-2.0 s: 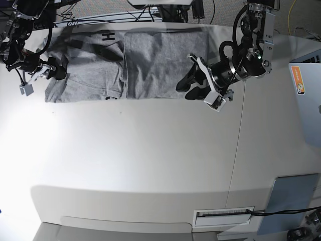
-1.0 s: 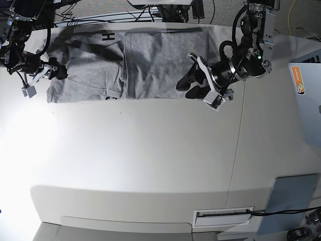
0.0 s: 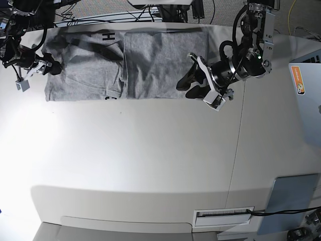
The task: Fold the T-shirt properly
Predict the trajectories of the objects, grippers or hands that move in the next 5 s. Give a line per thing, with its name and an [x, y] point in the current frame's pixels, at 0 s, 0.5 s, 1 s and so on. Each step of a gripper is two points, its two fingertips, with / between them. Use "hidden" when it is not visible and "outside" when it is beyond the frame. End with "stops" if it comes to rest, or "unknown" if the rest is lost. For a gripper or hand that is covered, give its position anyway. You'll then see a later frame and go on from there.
grey T-shirt with black lettering: [127, 65] [128, 65] [122, 65] [117, 65] [133, 65] [139, 68] [138, 72] [136, 74] stops
robot's left gripper: [187, 97]/[178, 90] [187, 97]/[178, 90] [187, 96]/[179, 89] [192, 83]/[184, 76] [193, 66]/[185, 59] [175, 68]/[167, 60] [168, 73]/[161, 65] [166, 81]/[159, 73] [191, 108]/[183, 101] [158, 90]/[152, 80] [144, 88]/[137, 78]
robot's right gripper: [64, 64]/[56, 62] [74, 65]/[68, 64] [55, 63]/[54, 62] [62, 75]/[60, 75] [105, 62]/[103, 63] [150, 67]/[148, 68] [161, 72]/[159, 73] [168, 64]/[157, 72] [155, 74]/[144, 81] [70, 76]/[58, 76] [53, 64]/[42, 63]

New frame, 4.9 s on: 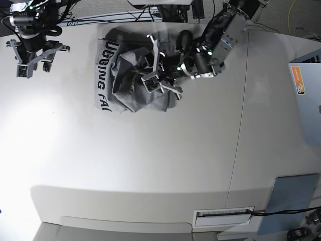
grey T-shirt with black lettering: [134, 74] [134, 75] [144, 82] [152, 86] [153, 86] [153, 86] [155, 86] [159, 95] [168, 98] stops
robot's left gripper: [140, 84]/[134, 73] [149, 95]/[142, 85] [178, 118]/[177, 118] [201, 129]/[187, 122] [174, 76]/[173, 75] [176, 47]/[176, 46] [186, 61]/[186, 61] [196, 101]/[195, 101] [201, 122]/[201, 122] [227, 109]/[227, 109] [251, 50]/[251, 49]
robot's right gripper: [53, 64]/[41, 63] [53, 63]/[42, 62] [54, 62]/[42, 61] [54, 61]/[43, 60] [70, 73]/[70, 73] [96, 108]/[96, 108] [119, 117]/[118, 117] [113, 90]/[113, 90] [140, 68]/[140, 68] [96, 71]/[96, 71] [66, 18]/[66, 18]

